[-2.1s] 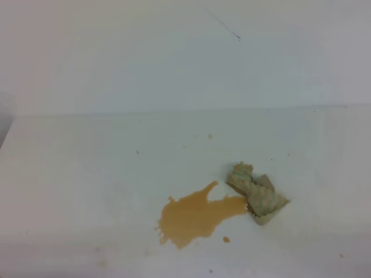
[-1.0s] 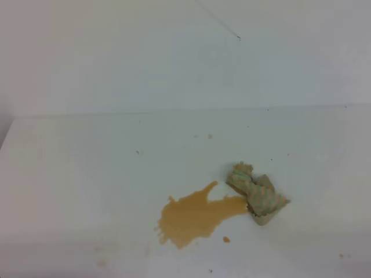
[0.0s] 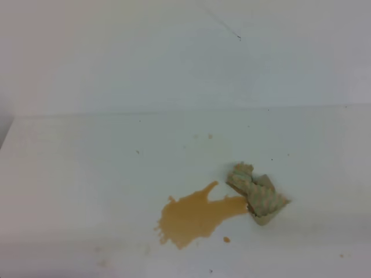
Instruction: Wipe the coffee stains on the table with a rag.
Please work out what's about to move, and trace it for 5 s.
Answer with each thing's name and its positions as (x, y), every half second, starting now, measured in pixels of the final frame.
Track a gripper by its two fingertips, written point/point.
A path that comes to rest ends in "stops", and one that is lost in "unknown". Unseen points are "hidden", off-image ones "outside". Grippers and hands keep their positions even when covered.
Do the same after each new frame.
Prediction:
green patterned rag: (257, 193) (257, 193) (257, 193) (257, 193) (257, 193) (258, 194) (258, 194) (249, 202) (231, 209) (212, 215) (195, 221)
robot's right gripper: outside outside outside (284, 161)/(304, 145) (249, 175)/(270, 158) (242, 181)/(263, 165) (248, 194)/(261, 184) (245, 199)/(246, 198) (220, 211)/(221, 210) (202, 212)/(202, 212) (191, 221)/(191, 221)

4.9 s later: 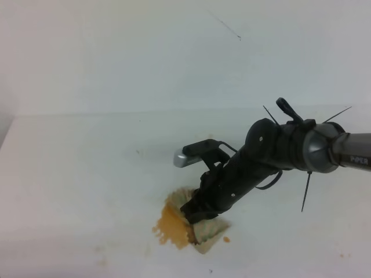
green patterned rag: (197, 220) (190, 226) (181, 233) (174, 242) (181, 226) (191, 204) (188, 204) (167, 239) (151, 216) (226, 164) (315, 171)
robot's right gripper: (193, 220)/(193, 220) (184, 224)/(185, 224) (174, 231)/(174, 231) (165, 240)/(166, 240) (165, 230)/(165, 230) (179, 187)/(179, 186) (184, 198)/(184, 198) (155, 242)/(155, 242) (135, 212)/(135, 212) (221, 129)/(221, 129) (328, 157)/(328, 157)

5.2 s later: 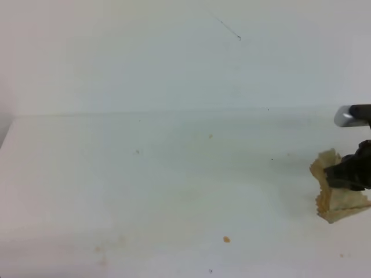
green patterned rag: (339, 188) (330, 195) (325, 211) stops
robot's right gripper: (339, 170)/(339, 170) (323, 177)/(350, 170) (334, 130)/(359, 120) outside outside outside outside outside outside stops

